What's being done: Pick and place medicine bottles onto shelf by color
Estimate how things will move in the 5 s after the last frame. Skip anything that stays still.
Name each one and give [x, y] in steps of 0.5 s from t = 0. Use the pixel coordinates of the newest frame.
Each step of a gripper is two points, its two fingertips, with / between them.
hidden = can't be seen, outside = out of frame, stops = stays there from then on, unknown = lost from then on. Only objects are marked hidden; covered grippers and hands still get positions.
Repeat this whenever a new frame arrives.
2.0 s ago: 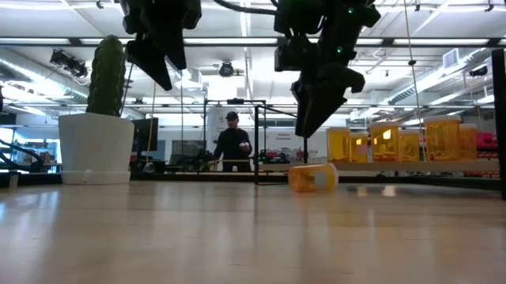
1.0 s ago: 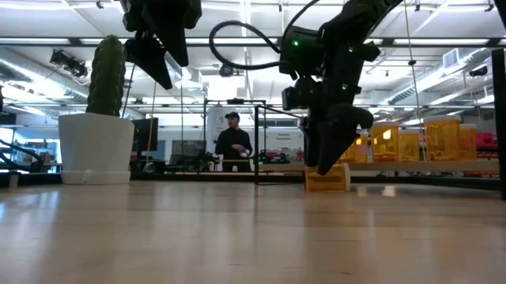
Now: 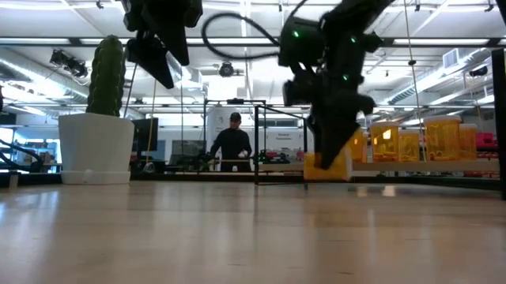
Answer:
small amber pill bottle: [327, 165] [299, 88] [295, 28] [289, 4] [280, 1] [274, 1] [272, 2] [271, 2] hidden hidden hidden
robot's left gripper: [171, 88]/[185, 67] [198, 76]/[211, 50] [250, 44]/[265, 3] [265, 22]/outside [262, 26]/outside [266, 18]/outside [269, 10]/outside [268, 11]/outside outside outside outside
robot's right gripper: [325, 170]/[319, 169] [289, 86]/[287, 93] [293, 16]/[290, 30] outside/[286, 9] outside/[275, 3] outside/[268, 2] outside/[268, 5] outside/[269, 6] outside outside outside

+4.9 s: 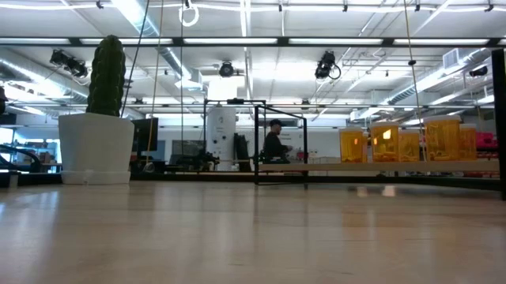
small amber pill bottle: hidden hidden hidden hidden hidden hidden hidden hidden [313, 26] [300, 95] [310, 123]
robot's right gripper: outside outside outside outside outside outside outside outside [316, 17]/[326, 27] [297, 87]/[306, 91] [304, 114]/[316, 117]

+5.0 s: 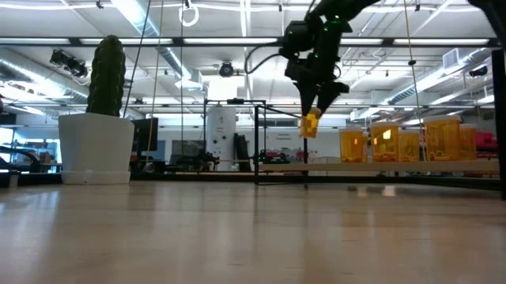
small amber pill bottle: [310, 123] [315, 134] [320, 145] [323, 150] stops
robot's right gripper: [304, 114]/[316, 117] [318, 139]/[332, 141] [316, 145]/[329, 146] [315, 145]/[332, 147] [316, 107]/[334, 110] [325, 33]/[350, 49] outside outside outside outside outside

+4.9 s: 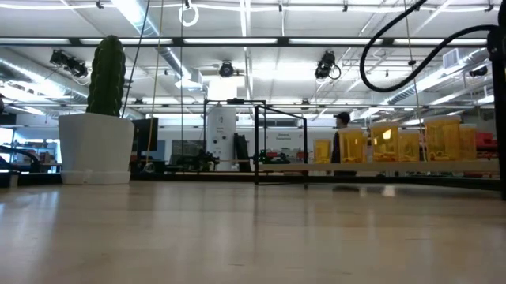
amber pill bottle: hidden hidden hidden hidden hidden hidden [307, 127] [301, 147] stops
robot's right gripper: outside outside outside outside [464, 29]/[504, 53] [310, 64]/[328, 76] [303, 112]/[315, 115] [299, 133]/[309, 135] [303, 136]/[312, 137] [300, 135]/[311, 137] [317, 129]/[329, 132]

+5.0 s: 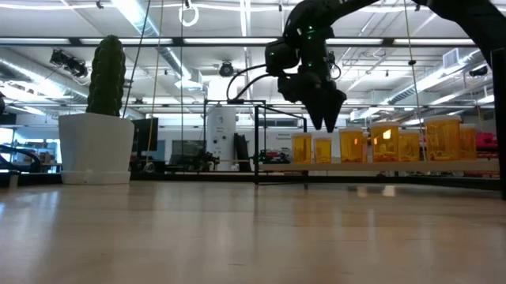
large amber pill bottle: [351, 145] [351, 145] [351, 145] [351, 145] [351, 145] [351, 145] [351, 145] [349, 145] [345, 145] [340, 145] [339, 145]
robot's right gripper: [317, 129]/[329, 132] [331, 119]/[340, 122] [331, 118]/[344, 120] [336, 111]/[354, 112] [344, 116]/[367, 121] [337, 127]/[360, 130] [336, 131]/[359, 134] [342, 139]/[366, 143] [332, 137]/[356, 142] [331, 136]/[355, 142] [336, 106]/[358, 113]

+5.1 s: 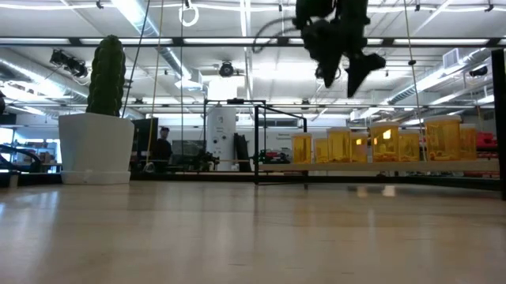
robot's left gripper: outside outside outside outside outside [134, 28]/[134, 28] [135, 33]/[134, 28] stops
robot's right gripper: [331, 91]/[352, 101] [325, 17]/[334, 35] [358, 3]/[358, 4] [378, 24]/[378, 25] [394, 36]/[394, 36] [399, 43]/[399, 43] [397, 21]/[397, 21] stops

